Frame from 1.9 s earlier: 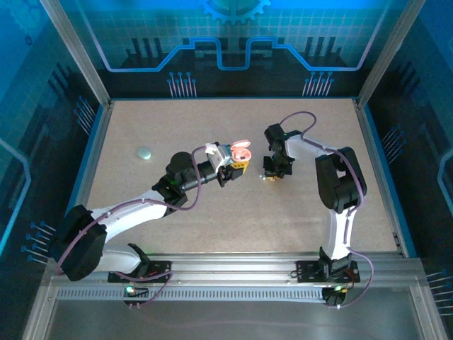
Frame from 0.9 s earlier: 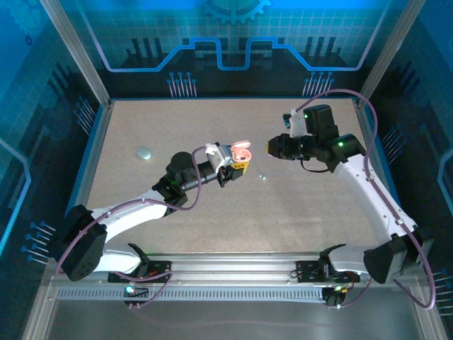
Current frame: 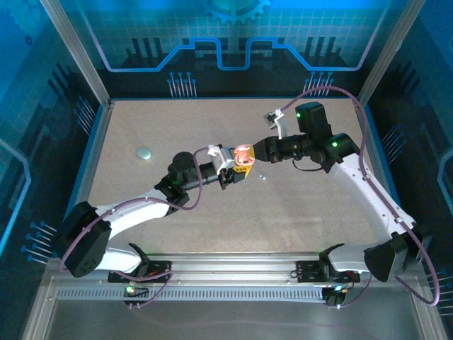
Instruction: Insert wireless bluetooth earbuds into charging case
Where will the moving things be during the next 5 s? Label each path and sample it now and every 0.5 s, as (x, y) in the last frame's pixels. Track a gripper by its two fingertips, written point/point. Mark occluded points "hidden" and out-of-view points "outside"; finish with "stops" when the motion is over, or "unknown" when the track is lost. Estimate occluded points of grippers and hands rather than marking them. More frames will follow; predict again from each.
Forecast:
pink earbud: (248, 159) (248, 159) (248, 159) (248, 159) (248, 159) (247, 158) (246, 159) (246, 160) (248, 160) (262, 189) (256, 170)
robot's right gripper: (250, 150)/(252, 150) (250, 151)/(252, 151) (250, 152)/(252, 152) (250, 152)/(252, 152) (250, 150)/(252, 150) (248, 152)/(250, 151) (246, 151)/(250, 151) (247, 151)/(252, 151) (249, 152)/(255, 151) (251, 150)/(256, 149) (281, 147)/(287, 149)

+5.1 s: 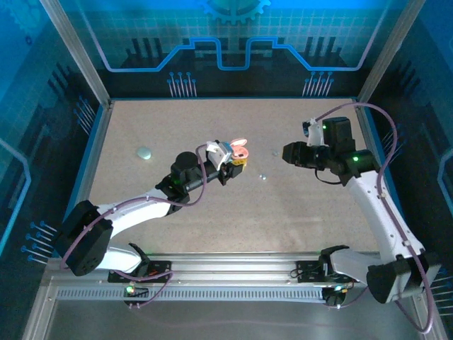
pink charging case: (239, 149) (227, 143) (222, 144) stops
pink earbud: (253, 164) (253, 164) (253, 164) (253, 167) (252, 175) (251, 177) (251, 178) (248, 181) (243, 183) stops
robot's left gripper: (237, 149)/(244, 157) (224, 141)/(232, 149) (219, 144)/(227, 152) stops
robot's right gripper: (284, 150)/(290, 152) (259, 158)/(265, 160) (247, 149)/(255, 149) (248, 158)/(254, 158) (248, 172)/(254, 173) (247, 170)/(254, 170) (244, 170)/(252, 170) (244, 177)/(251, 177) (241, 179)/(247, 179) (237, 175)/(244, 174) (237, 179)/(243, 177)

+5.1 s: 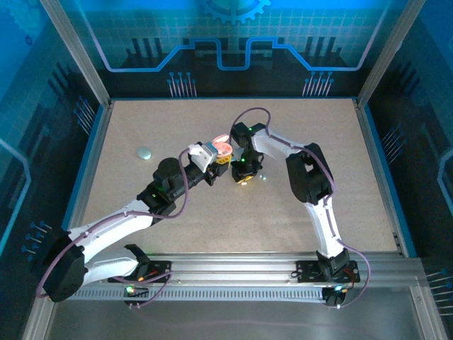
pink charging case: (222, 146) (222, 146) (229, 150) (241, 161) (243, 158) stops
pink earbud: (243, 183) (244, 183) (264, 154) (256, 156) (247, 161) stops
robot's left gripper: (220, 146)/(228, 154) (220, 146)/(228, 154) (227, 149)/(234, 158) (243, 159)/(247, 168) (245, 157)/(250, 167) stops
robot's right gripper: (238, 180)/(244, 178) (240, 180)/(243, 179) (261, 148)/(264, 148) (253, 147)/(255, 147) (248, 153)/(250, 153) (247, 155)/(249, 155) (245, 151)/(247, 151) (245, 151)/(248, 151) stops

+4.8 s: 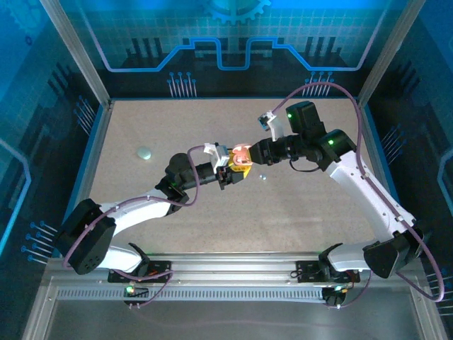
pink charging case: (242, 155) (241, 154) (241, 154) (242, 154) (243, 155) (244, 157) (244, 159) (246, 158) (249, 152) (248, 158) (239, 170)
robot's left gripper: (245, 154)/(250, 164) (245, 154)/(250, 163) (245, 153)/(249, 163) (245, 153)/(249, 163) (246, 154)/(250, 163) (246, 155)/(250, 165) (247, 155)/(251, 165) (247, 155)/(251, 165) (244, 151)/(252, 169) (220, 146)/(236, 163) (178, 139)/(197, 139)
robot's right gripper: (248, 152)/(252, 151) (246, 151)/(250, 151) (246, 152)/(251, 150) (247, 152)/(251, 150) (248, 153)/(255, 150) (256, 132)/(264, 133) (246, 146)/(254, 147) (242, 157)/(246, 160) (246, 155)/(248, 157) (255, 149)/(258, 152) (234, 164)/(237, 166)

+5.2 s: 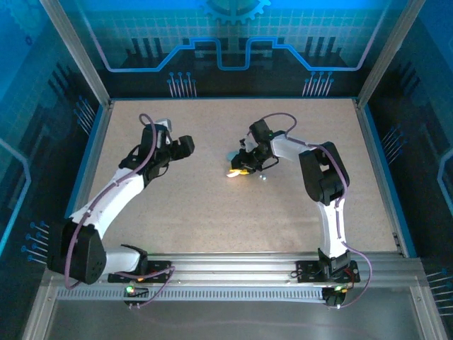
mint green charging case: hidden hidden (144, 153) (144, 153) (145, 155) (154, 159) (195, 167) (209, 166) (209, 166) (210, 165) (223, 151)
robot's left gripper: (167, 146)/(187, 142) (149, 153)/(167, 143) (140, 156)/(153, 145) (134, 157)/(146, 146) (135, 159)/(144, 150) (146, 163)/(152, 156) (194, 170)/(199, 162) (206, 169)/(210, 159) (204, 167)/(207, 157) (208, 166)/(212, 157) (205, 153)/(216, 140)
robot's right gripper: (232, 168)/(237, 170) (233, 164)/(244, 168) (237, 151)/(249, 154) (249, 156)/(262, 159) (252, 159)/(265, 162) (254, 166)/(266, 169) (236, 177)/(246, 177) (216, 166)/(225, 166) (211, 164)/(219, 164) (210, 161)/(216, 162) (220, 154)/(223, 155)

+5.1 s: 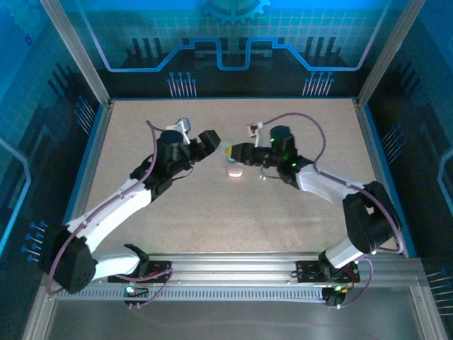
mint green charging case: (226, 148) (233, 148) (241, 149) (239, 149) (240, 152) (241, 154) (242, 152) (242, 149) (243, 151) (246, 153) (248, 154)
robot's left gripper: (204, 144)/(217, 136) (223, 143)/(233, 161) (235, 138)/(240, 156) (239, 141)/(242, 156) (239, 145)/(241, 155) (239, 149)/(241, 160) (240, 146)/(245, 167) (241, 143)/(245, 157) (241, 145)/(244, 155) (245, 150)/(247, 160) (248, 152)/(249, 161)
robot's right gripper: (228, 149)/(230, 150) (244, 142)/(244, 145) (244, 150)/(244, 152) (242, 150)/(242, 153) (242, 148)/(244, 153) (245, 152)/(246, 154) (247, 149)/(247, 151) (247, 147)/(247, 149) (247, 146)/(248, 150) (258, 157)/(267, 149) (257, 157)/(266, 147)

